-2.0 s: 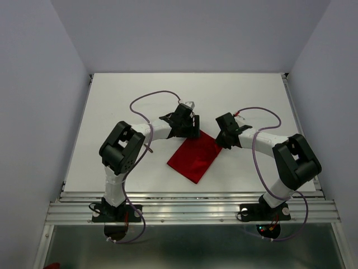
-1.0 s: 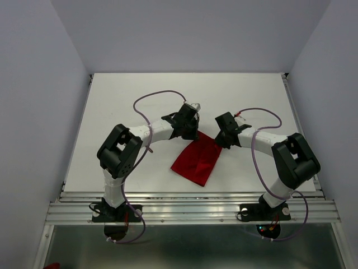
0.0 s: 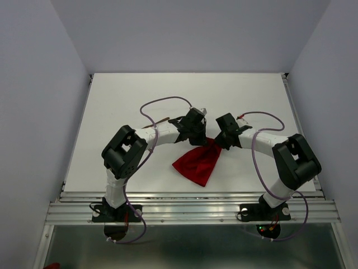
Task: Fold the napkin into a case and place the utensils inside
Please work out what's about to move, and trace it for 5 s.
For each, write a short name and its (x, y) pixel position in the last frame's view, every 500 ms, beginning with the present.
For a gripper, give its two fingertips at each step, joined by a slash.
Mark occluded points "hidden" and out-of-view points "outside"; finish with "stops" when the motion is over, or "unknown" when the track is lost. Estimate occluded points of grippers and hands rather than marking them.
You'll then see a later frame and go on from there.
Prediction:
robot's left gripper: (207, 145)/(207, 145) (187, 138)/(200, 139) (189, 143)/(194, 144) (192, 144)/(192, 144) (200, 145)/(200, 145) (211, 146)/(211, 146) (215, 149)/(215, 149) stops
robot's right gripper: (218, 143)/(218, 143) (218, 144)/(218, 144) (218, 144)/(218, 144) (218, 144)/(218, 144) (217, 144)/(217, 144) (217, 143)/(217, 143) (217, 143)/(217, 143) (221, 143)/(224, 146) (217, 139)/(230, 148) (219, 138)/(230, 147) (213, 139)/(225, 147)

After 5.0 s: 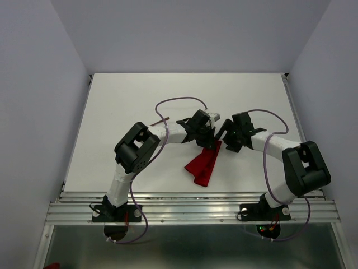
robot's left gripper: (215, 149)/(215, 149) (214, 149)/(214, 149) (209, 147)/(217, 150) (193, 145)/(206, 147) (175, 166)/(187, 163) (185, 167)/(188, 166) (192, 161)/(192, 161) (198, 179)/(202, 181) (202, 173)/(203, 174) (190, 154)/(190, 154) (196, 160)/(196, 160)
robot's right gripper: (213, 139)/(225, 147) (215, 140)/(218, 143) stops

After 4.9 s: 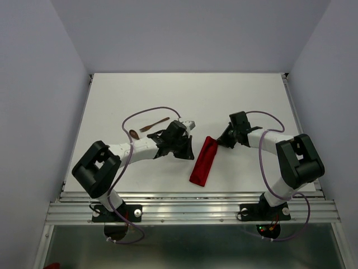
red cloth napkin: (204, 161) (205, 162) (206, 163) (206, 164) (208, 164) (209, 164) (210, 163) (210, 163) (210, 163) (212, 164) (214, 164)
robot's left gripper: (194, 158)/(194, 158) (200, 166)/(200, 166) (207, 171)/(207, 171) (207, 170)/(207, 170) (207, 162)/(207, 162) (207, 165)/(207, 165) (207, 160)/(207, 160) (199, 154)/(199, 154) (198, 165)/(198, 165) (199, 176)/(199, 176) (201, 180)/(201, 180)
robot's right gripper: (217, 142)/(218, 142) (218, 142)/(219, 142) (219, 142)/(219, 142) (220, 143)/(220, 143) (220, 143)/(220, 143) (218, 141)/(228, 146) (219, 160)/(229, 165) (214, 165)/(219, 167) (216, 166)/(216, 166) (213, 170)/(220, 173) (215, 175)/(219, 178)

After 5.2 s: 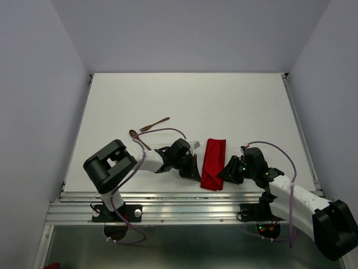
robot's left gripper: (201, 180)/(201, 180) (201, 180)/(201, 180) (204, 180)/(204, 180) (202, 179)/(202, 179) (195, 166)/(195, 166) (197, 151)/(197, 151) (199, 147)/(199, 147) (204, 145)/(204, 145) (206, 144)/(206, 144) (201, 142)/(201, 142) (198, 132)/(198, 132)
robot's right gripper: (216, 176)/(220, 179) (218, 179)/(218, 179) (216, 178)/(216, 178) (216, 180)/(216, 180) (216, 179)/(216, 179) (216, 163)/(223, 167) (217, 152)/(225, 155) (219, 150)/(219, 150) (215, 149)/(215, 149) (215, 149)/(218, 151) (220, 152)/(227, 156)

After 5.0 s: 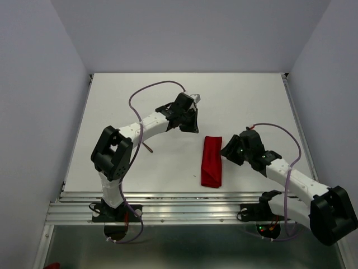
red cloth napkin: (211, 162) (210, 163) (207, 164) stops
robot's left gripper: (198, 132)/(198, 132) (196, 134)/(196, 134) (195, 135)/(195, 135) (194, 135)/(200, 136) (205, 145)/(218, 149) (208, 145)/(215, 147) (213, 149)/(213, 149) (219, 151)/(219, 151) (218, 147)/(218, 147) stops
robot's right gripper: (220, 152)/(227, 156) (219, 168)/(224, 171) (211, 177)/(211, 177) (216, 159)/(222, 162) (236, 150)/(242, 154) (239, 149)/(245, 154) (237, 150)/(243, 153) (230, 150)/(235, 153) (226, 149)/(230, 150) (215, 154)/(220, 155) (217, 151)/(221, 152)

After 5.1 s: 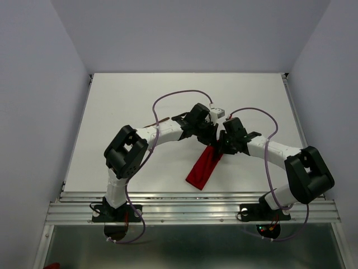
robot's left gripper: (217, 146)/(217, 146) (217, 145)/(217, 145) (215, 149)/(215, 149) (212, 154)/(212, 154) (217, 152)/(217, 152) (217, 152)/(217, 152) (211, 151)/(220, 153) (214, 150)/(214, 150) (216, 154)/(216, 154) (221, 150)/(221, 150) (222, 151)/(222, 151)

